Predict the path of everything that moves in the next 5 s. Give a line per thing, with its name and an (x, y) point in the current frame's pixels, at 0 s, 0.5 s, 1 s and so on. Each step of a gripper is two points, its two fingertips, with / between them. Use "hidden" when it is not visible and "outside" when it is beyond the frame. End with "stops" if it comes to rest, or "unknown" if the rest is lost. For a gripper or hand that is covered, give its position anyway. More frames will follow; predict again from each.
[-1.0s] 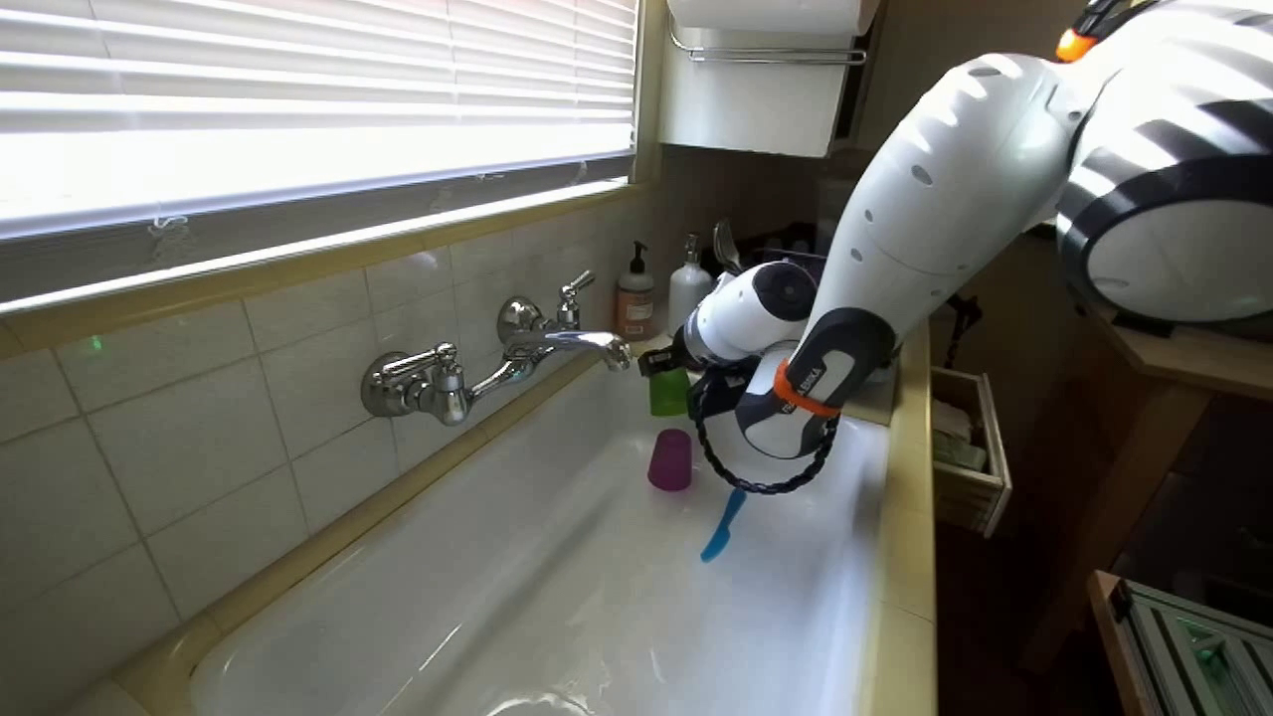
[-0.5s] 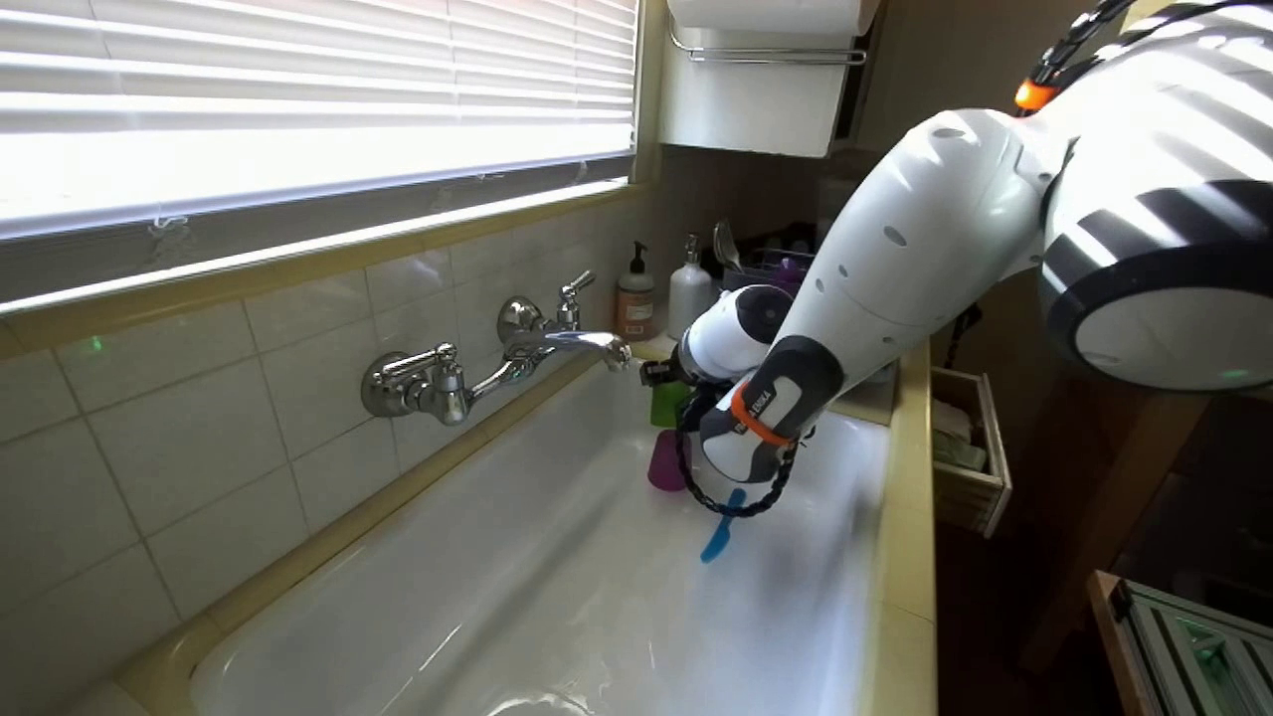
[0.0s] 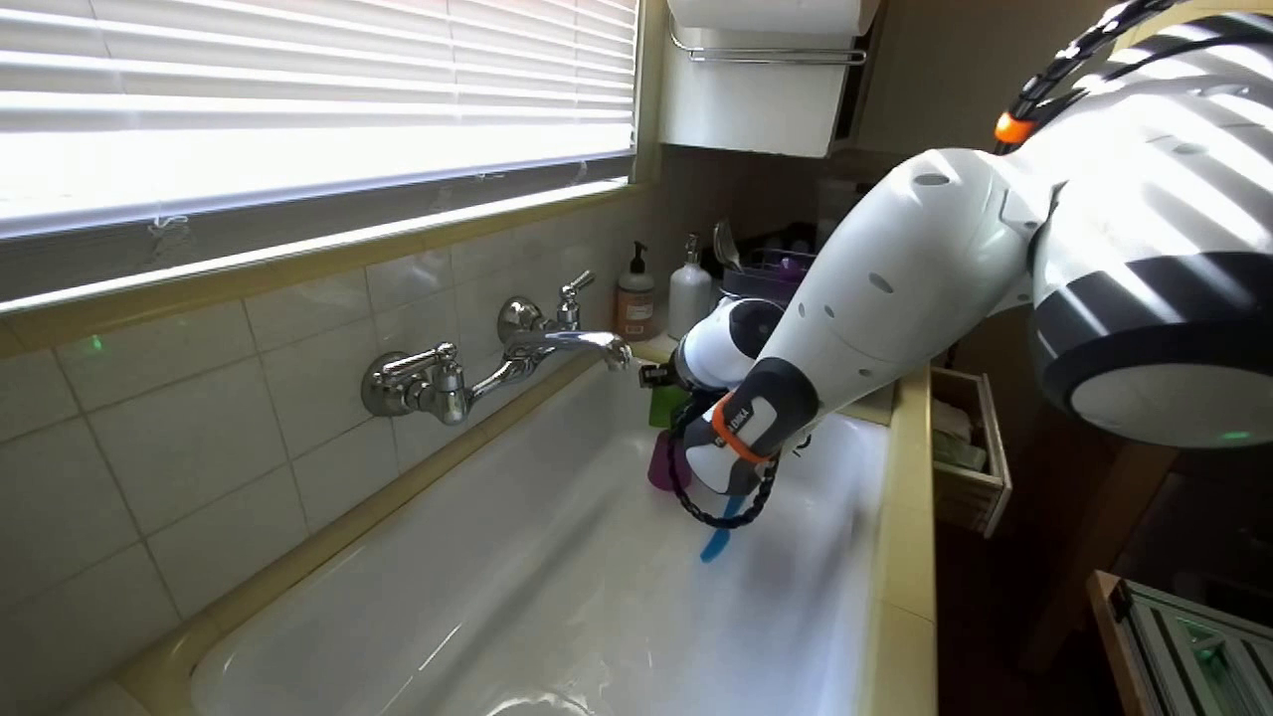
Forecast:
green plastic cup: (668, 402) (670, 402) (671, 407) (672, 414) (666, 421) stops
gripper: (685, 380)/(651, 384) (687, 380)/(652, 386) (690, 385)/(655, 392) (686, 390)/(652, 398) (681, 394)/(647, 403) (676, 396)/(642, 407) (669, 396)/(637, 406) (675, 392)/(627, 408) (662, 382)/(628, 393) (646, 380)/(640, 381) (646, 372)/(646, 372)

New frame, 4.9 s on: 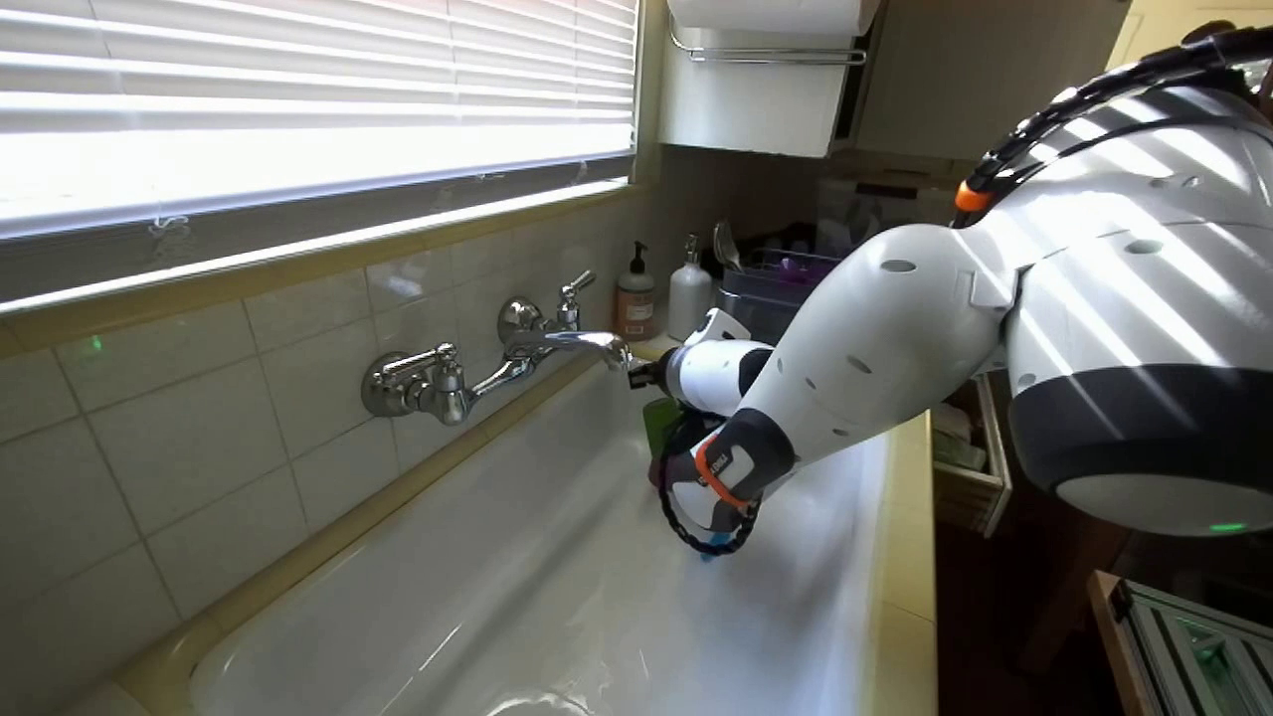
green plastic cup: (664, 428) (664, 428) (664, 428) (664, 430) (666, 435) (669, 444) (671, 453) stops
gripper: (646, 372)/(646, 372) (648, 381)/(648, 381) (655, 387)/(655, 387) (658, 395)/(658, 395) (664, 401)/(663, 401) (673, 411)/(672, 411) (677, 411)/(677, 411) (692, 415)/(692, 415) (700, 420)/(699, 421) (724, 414)/(698, 422) (747, 391)/(704, 406)

